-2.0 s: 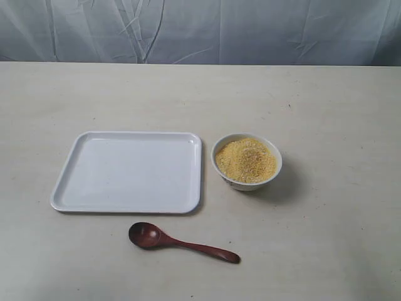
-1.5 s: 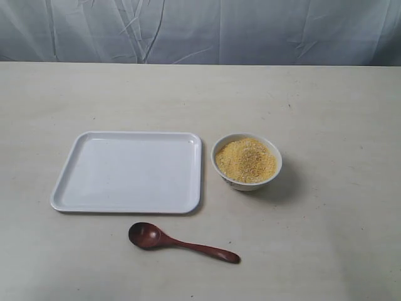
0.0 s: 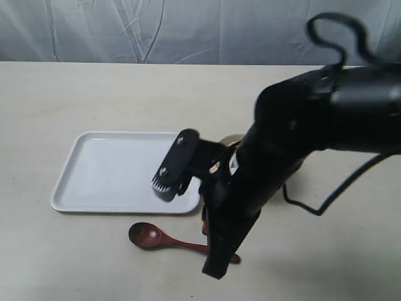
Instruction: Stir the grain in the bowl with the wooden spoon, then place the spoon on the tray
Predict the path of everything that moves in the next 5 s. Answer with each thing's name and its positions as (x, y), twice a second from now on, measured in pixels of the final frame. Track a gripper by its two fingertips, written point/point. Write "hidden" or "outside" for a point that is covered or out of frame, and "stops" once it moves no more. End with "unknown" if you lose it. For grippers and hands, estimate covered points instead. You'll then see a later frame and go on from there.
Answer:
dark wooden spoon: (179, 243) (179, 243) (181, 240) (285, 138) (294, 137) (275, 152) (270, 156) (267, 158) stops
robot's right gripper: (208, 231)/(208, 231) (197, 259)/(202, 236) (198, 252)/(200, 242) (313, 128)/(317, 119) (318, 140)/(319, 132) (291, 162)/(292, 154) (289, 167)/(290, 159) (283, 157)/(292, 130) (278, 140)/(305, 139) (307, 163)/(330, 178) (278, 139)/(300, 135)

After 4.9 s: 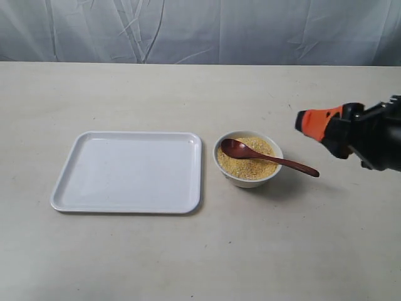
dark wooden spoon: (266, 157) (266, 157) (266, 157) (266, 157) (266, 157) (266, 157) (267, 154) (270, 143) (272, 133) (269, 126) (262, 126)
robot's right gripper: (298, 120)/(323, 124) (321, 137)/(347, 148) (353, 107)/(369, 126) (334, 159)/(339, 185) (297, 160)/(304, 191) (296, 154)/(300, 183) (305, 154)/(306, 162) (310, 147)/(310, 152) (311, 107)/(312, 111) (281, 71)/(287, 71) (256, 109)/(261, 108)

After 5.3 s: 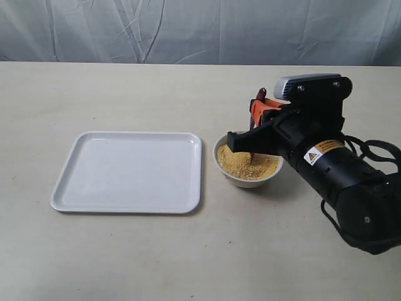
dark wooden spoon: (256, 131) (269, 132) (274, 132) (267, 133) (261, 135) (266, 130) (269, 125) (244, 103) (176, 118) (105, 158) (112, 166)
robot's right gripper: (254, 106)/(259, 105) (265, 112)/(271, 111) (270, 109)/(276, 108) (266, 91)/(272, 90) (265, 113)/(270, 113) (271, 90)/(277, 89) (258, 108)/(264, 108) (275, 71)/(281, 70) (167, 68)/(173, 69) (100, 121)/(105, 122) (99, 135)/(103, 136)

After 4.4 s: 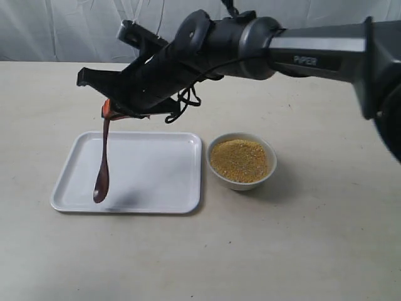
dark wooden spoon: (104, 157) (110, 164) (115, 170) (116, 173) (117, 176) stops
robot's right gripper: (105, 111)/(111, 112) (97, 135)/(102, 136) (105, 135)/(111, 136) (108, 120)/(131, 123) (238, 91)/(238, 91) (368, 101)/(369, 101) outside outside outside outside outside

